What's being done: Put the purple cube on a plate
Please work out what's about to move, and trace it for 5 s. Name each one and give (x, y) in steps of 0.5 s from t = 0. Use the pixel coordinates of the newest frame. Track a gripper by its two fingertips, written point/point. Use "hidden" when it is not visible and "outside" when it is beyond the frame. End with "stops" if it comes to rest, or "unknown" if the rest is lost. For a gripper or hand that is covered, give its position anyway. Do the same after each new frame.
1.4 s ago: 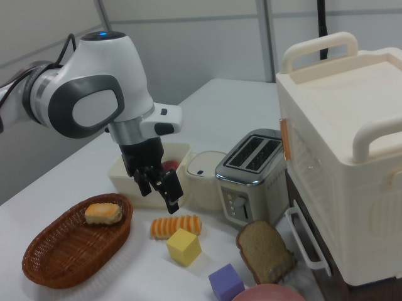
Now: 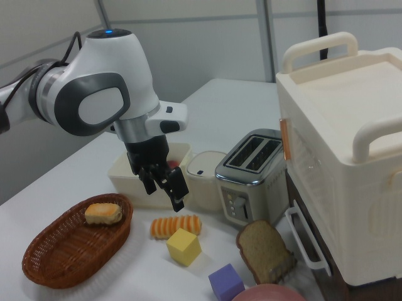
gripper: (179, 208)/(155, 193) (179, 208)/(155, 193) (180, 208)/(155, 192) (179, 209)/(154, 193) (184, 214)/(159, 197) (212, 230)/(189, 210) (224, 254)/(202, 233) (229, 269)/(207, 247) (236, 282)/(215, 259) (239, 289)/(218, 266) (240, 293)/(218, 270)

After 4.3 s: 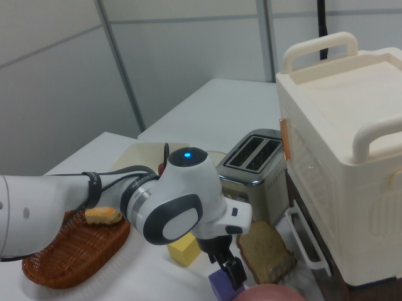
purple cube: (227, 284) (227, 285) (227, 285) (231, 282) (237, 283) (244, 290) (251, 297) hidden hidden hidden hidden
gripper: (238, 286)/(217, 262) (239, 291)/(218, 268) (239, 291)/(224, 275) (239, 287)/(227, 275) (244, 263)/(231, 250) (254, 276)/(242, 260) outside/(252, 285) outside outside outside/(260, 296) (217, 231)/(195, 212)

